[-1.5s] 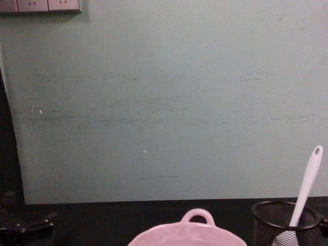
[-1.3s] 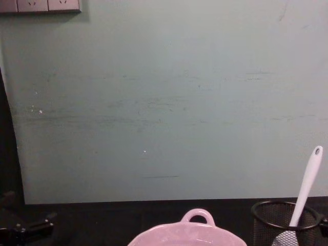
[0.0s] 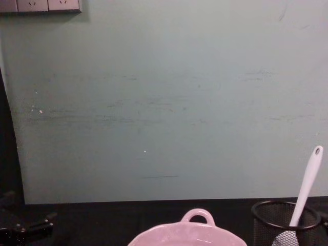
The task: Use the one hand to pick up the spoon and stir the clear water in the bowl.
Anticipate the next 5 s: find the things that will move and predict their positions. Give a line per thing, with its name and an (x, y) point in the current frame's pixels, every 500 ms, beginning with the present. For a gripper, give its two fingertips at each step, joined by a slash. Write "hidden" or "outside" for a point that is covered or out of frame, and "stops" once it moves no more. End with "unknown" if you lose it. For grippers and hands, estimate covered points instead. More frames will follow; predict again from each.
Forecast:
white silicone spatula: (296, 217) (296, 217) (296, 217) (296, 217) (296, 217) (296, 217) (296, 217) (296, 212) (299, 190) (298, 150) (258, 116)
robot's right gripper: (323, 218)/outside outside outside (319, 152)/outside (297, 156)/(326, 174) (292, 158)/(321, 175) (295, 159)/(318, 173) (304, 163)/(312, 169) (305, 151)/(309, 153) (301, 99)/(306, 99) (264, 60)/(268, 60)

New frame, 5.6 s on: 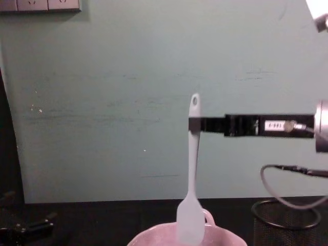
white silicone spatula: (192, 174) (179, 208) (180, 197) (195, 193) (183, 210) (166, 200) (188, 192) (189, 202) (168, 201) (172, 189) (195, 189)
robot's right gripper: (192, 124)/(195, 123) (177, 157)/(180, 156) (170, 146)/(174, 145) (197, 147)/(200, 145) (179, 162)/(183, 160) (162, 154)/(167, 151) (187, 146)/(191, 143) (190, 156)/(194, 153) (161, 151)/(165, 149) (173, 144)/(177, 141) (199, 147)/(203, 144)

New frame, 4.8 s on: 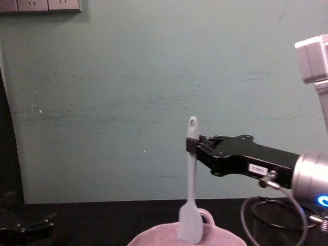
white silicone spatula: (191, 184) (201, 197) (162, 218) (186, 199) (185, 196) (167, 203) (162, 206) (178, 204) (194, 202) (194, 201) (170, 202)
robot's right gripper: (191, 143)/(195, 141) (198, 151)/(202, 148) (163, 165)/(167, 163) (175, 154)/(179, 152) (202, 154)/(206, 151) (168, 164)/(173, 161) (166, 157)/(171, 155) (195, 153)/(200, 150) (203, 156)/(208, 153) (204, 151)/(209, 149) (172, 156)/(176, 154)

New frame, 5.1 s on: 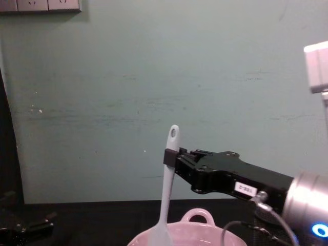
white silicone spatula: (165, 202) (182, 204) (199, 206) (176, 218) (177, 204) (194, 201) (192, 205) (169, 208) (167, 208) (194, 203) (216, 191)
robot's right gripper: (168, 155)/(173, 153) (183, 150)/(188, 147) (202, 159)/(206, 156) (164, 170)/(169, 167) (158, 161)/(163, 158) (191, 154)/(195, 151) (196, 166)/(200, 163) (161, 173)/(166, 171) (165, 159)/(170, 157) (194, 160)/(199, 158) (216, 141)/(221, 140)

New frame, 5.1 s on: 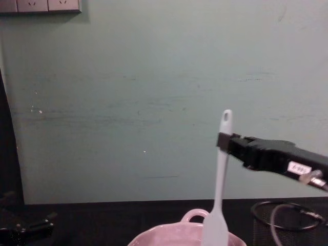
white silicone spatula: (219, 189) (260, 158) (296, 147) (299, 174) (295, 195) (293, 208) (293, 214) (293, 216) (294, 217) stops
robot's right gripper: (222, 138)/(227, 138) (272, 99)/(276, 101) (321, 92)/(324, 95) (314, 126)/(317, 129) (305, 149)/(308, 151) (302, 159)/(305, 161) (303, 163)/(306, 166) (296, 160)/(307, 167) (291, 156)/(312, 170) (291, 163)/(316, 174) (301, 184)/outside

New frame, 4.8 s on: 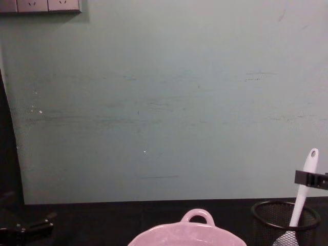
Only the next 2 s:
robot's right gripper: (298, 177)/(327, 177) (317, 186)/outside outside outside outside

